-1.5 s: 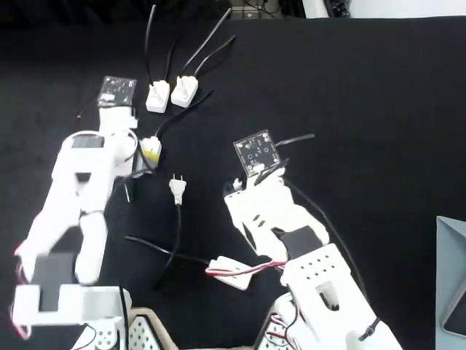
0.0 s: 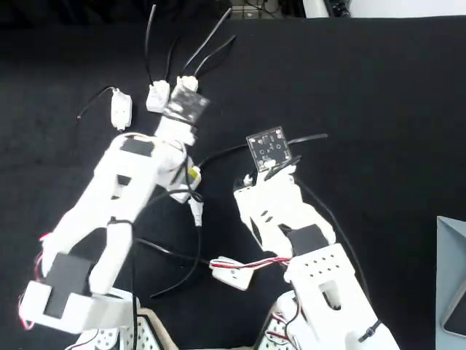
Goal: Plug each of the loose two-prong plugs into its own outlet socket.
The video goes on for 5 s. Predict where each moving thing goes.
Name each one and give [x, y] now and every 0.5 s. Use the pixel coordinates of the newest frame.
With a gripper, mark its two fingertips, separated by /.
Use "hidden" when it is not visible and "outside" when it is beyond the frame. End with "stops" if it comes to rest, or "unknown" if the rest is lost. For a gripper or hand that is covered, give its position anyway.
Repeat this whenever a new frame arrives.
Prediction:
white two-prong plug with black cord: [248, 182] [211, 184] [174, 186] [173, 179] [171, 178] hidden hidden hidden hidden hidden [181, 190]
left gripper: [180, 171]/[196, 176] [131, 169]/[150, 171] [83, 168]/[104, 166] [74, 170]/[96, 167] [74, 170]/[96, 167] [74, 170]/[96, 167] [74, 170]/[96, 167] [74, 170]/[96, 167] [77, 170]/[99, 168] [90, 174]/[115, 174] [115, 192]/[143, 195]
right gripper: [239, 183]/[250, 176] [202, 187]/[213, 179] [165, 191]/[176, 182] [166, 184]/[175, 175] [165, 182]/[174, 173] [168, 182]/[178, 174] [169, 189]/[178, 181] [170, 197]/[179, 188] [171, 196]/[182, 187] [180, 189]/[193, 179] [217, 181]/[232, 173]

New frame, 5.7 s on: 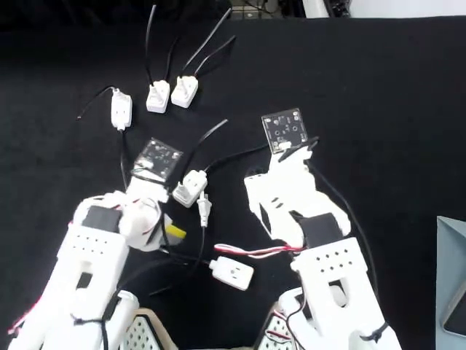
white outlet socket with black cord: [190, 188] [187, 183] [174, 157] [165, 141] stops
white two-prong plug with black cord: [181, 190] [181, 190] hidden [152, 130] [152, 137] stops
left gripper: [159, 221]/[184, 236] [172, 197]/[190, 208] [162, 162]/[174, 168] [143, 141]/[156, 143] [128, 149]/[149, 151] [111, 173]/[136, 174] [97, 194]/[122, 192] [88, 195]/[111, 192] [79, 197]/[101, 192] stops
right gripper: [250, 173]/[264, 168] [249, 173]/[264, 169] [248, 174]/[263, 169] [248, 174]/[263, 169] [248, 176]/[263, 171] [227, 193]/[240, 185] [199, 215]/[210, 202] [199, 219]/[208, 205] [199, 224]/[206, 208] [200, 222]/[206, 208] [201, 218]/[207, 208]

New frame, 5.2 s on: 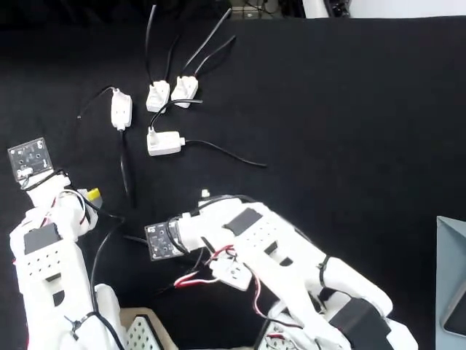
right gripper: [202, 217]/[207, 208] [209, 211]/[214, 203] [218, 203]/[223, 195] [233, 185]/[241, 179] [237, 186]/[246, 180] [237, 184]/[246, 179] [238, 175]/[247, 169] [230, 190]/[239, 183] [232, 208]/[241, 201] [225, 208]/[233, 202] [221, 203]/[230, 196]

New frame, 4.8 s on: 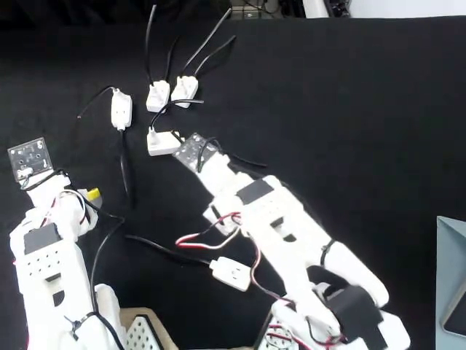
white two-prong plug with black cord: hidden hidden hidden [286, 164] [295, 166] [306, 169] [310, 171] [310, 171] [310, 171] [308, 174] [301, 175]
white outlet socket with black cord: [232, 273] [232, 273] [232, 273] [232, 273] [234, 262] [235, 249] [216, 214] [197, 197] [191, 206] [193, 209] [199, 222]
left gripper: [77, 197]/[99, 192] [77, 197]/[99, 192] [77, 197]/[99, 192] [120, 202]/[144, 206] [155, 214]/[171, 221] [188, 229]/[195, 237] [185, 218]/[189, 225] [165, 204]/[175, 214] [153, 199]/[173, 211] [158, 182]/[179, 189] [174, 199]/[192, 208]
right gripper: [218, 206]/[227, 199] [226, 198]/[234, 192] [238, 193]/[247, 187] [274, 173]/[284, 170] [290, 171]/[300, 169] [300, 173]/[311, 173] [304, 174]/[315, 175] [304, 174]/[315, 175] [304, 175]/[315, 176] [302, 177]/[313, 178] [296, 179]/[307, 179]

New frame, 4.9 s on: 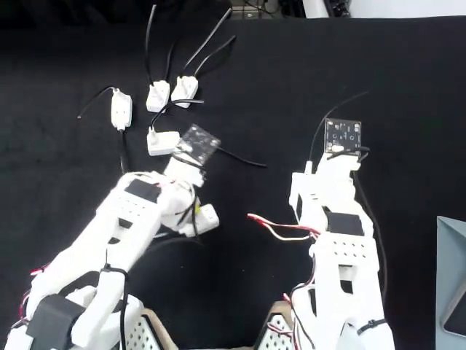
white two-prong plug with black cord: [308, 174] [275, 182] [216, 196] [204, 195] [189, 200] [174, 205] [183, 217] [194, 222] [202, 214] [210, 206] [212, 199]
left gripper: [183, 201]/[200, 211] [138, 190]/[160, 195] [107, 191]/[135, 191] [106, 190]/[134, 190] [103, 164]/[135, 159] [133, 157]/[163, 157] [150, 166]/[181, 171] [155, 171]/[186, 176] [123, 169]/[153, 168] [91, 168]/[120, 160] [84, 168]/[114, 158]
right gripper: [302, 177]/[313, 178] [269, 184]/[280, 182] [208, 199]/[220, 194] [197, 198]/[208, 192] [180, 202]/[193, 194] [162, 204]/[174, 194] [169, 211]/[181, 202] [182, 221]/[192, 211] [191, 214]/[202, 205] [201, 206]/[212, 198] [203, 199]/[215, 192]

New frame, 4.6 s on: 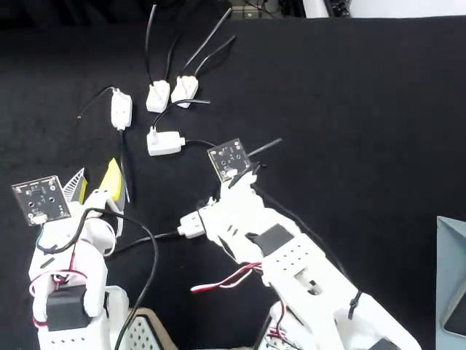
white two-prong plug with black cord: [211, 204] [212, 198] [212, 200] [212, 199] hidden hidden hidden hidden [240, 219] [239, 215] [229, 183]
white outlet socket with black cord: [199, 222] [199, 222] [199, 222] [199, 222] [202, 225] [203, 225] [211, 228] [220, 229] [224, 228] [225, 223] [216, 195]
left gripper: [84, 168]/[114, 158] [84, 168]/[114, 158] [84, 168]/[114, 158] [84, 168]/[114, 158] [84, 168]/[114, 158] [84, 168]/[118, 158] [124, 189]/[163, 192] [163, 210]/[197, 233] [186, 219]/[212, 249] [204, 221]/[221, 242] [193, 195]/[207, 206]
right gripper: [202, 205]/[214, 197] [203, 198]/[215, 190] [204, 199]/[216, 192] [203, 201]/[216, 194] [207, 208]/[218, 201] [199, 211]/[213, 201] [212, 210]/[229, 199] [228, 204]/[245, 193] [250, 187]/[267, 178] [288, 173]/[304, 166] [304, 171]/[317, 166]

